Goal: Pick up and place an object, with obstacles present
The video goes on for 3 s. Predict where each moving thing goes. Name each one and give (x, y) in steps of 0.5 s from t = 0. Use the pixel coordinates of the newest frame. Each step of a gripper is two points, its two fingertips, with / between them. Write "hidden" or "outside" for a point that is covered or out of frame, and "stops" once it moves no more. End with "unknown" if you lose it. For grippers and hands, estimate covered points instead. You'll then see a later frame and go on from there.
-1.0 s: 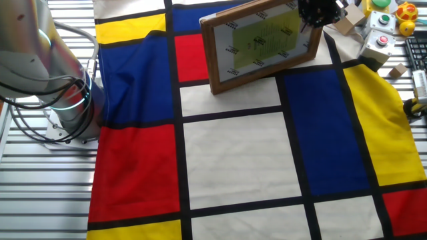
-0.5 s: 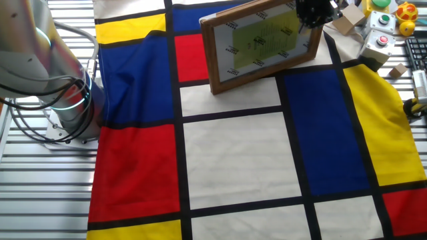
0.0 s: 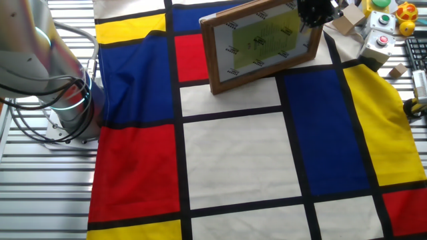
black robot gripper: (308, 27)/(322, 27) (308, 27)/(322, 27) (319, 55)/(335, 57) (329, 93)/(346, 97) (323, 105)/(341, 109) (315, 110)/(331, 115) (306, 116)/(322, 121)

